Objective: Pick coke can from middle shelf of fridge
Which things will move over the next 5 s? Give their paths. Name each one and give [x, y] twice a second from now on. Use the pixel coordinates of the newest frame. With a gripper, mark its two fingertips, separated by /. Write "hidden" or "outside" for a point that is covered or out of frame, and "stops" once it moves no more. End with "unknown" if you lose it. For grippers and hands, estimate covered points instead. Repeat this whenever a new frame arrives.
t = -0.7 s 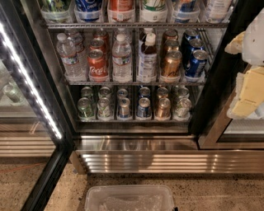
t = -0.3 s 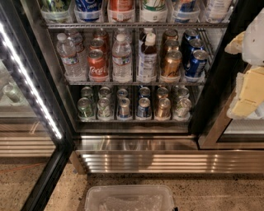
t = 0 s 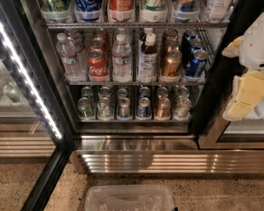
clear water bottle: [122, 59] [122, 59] [122, 59] [122, 59] [122, 59] [122, 59] [122, 59] [122, 58] [125, 57] [128, 56] [129, 56]
robot gripper with yellow fingers: [225, 118]/[223, 53] [191, 129]/[193, 78] [158, 125]/[163, 80] [127, 113]/[132, 71] [115, 110]/[120, 68] [111, 110]/[117, 68] [108, 110]/[114, 68] [101, 103]/[112, 60] [99, 97]/[112, 57] [98, 94]/[112, 56] [98, 96]/[114, 54]

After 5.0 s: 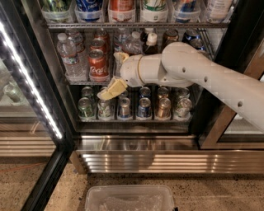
red coke can: [97, 65] [97, 65] [97, 65] [97, 65] [97, 64] [95, 64] [92, 63] [90, 60] [88, 50] [94, 46] [114, 54]
red coke can: [99, 54] [99, 54] [99, 54] [99, 54] [99, 52] [98, 51] [98, 51] [99, 53] [100, 60] [98, 65] [98, 65]
clear water bottle: [129, 56] [130, 55] [130, 54] [130, 54] [130, 54] [129, 54] [129, 54] [128, 55] [123, 57] stops
robot gripper with yellow fingers: [98, 96]/[114, 54] [97, 92]/[112, 56] [97, 87]/[110, 57] [93, 85]/[107, 56] [92, 80]/[107, 55] [88, 76]/[102, 54] [85, 73]/[98, 53] [82, 70]/[94, 49] [80, 62]/[90, 37] [86, 59]/[97, 32] [104, 65]/[118, 41]

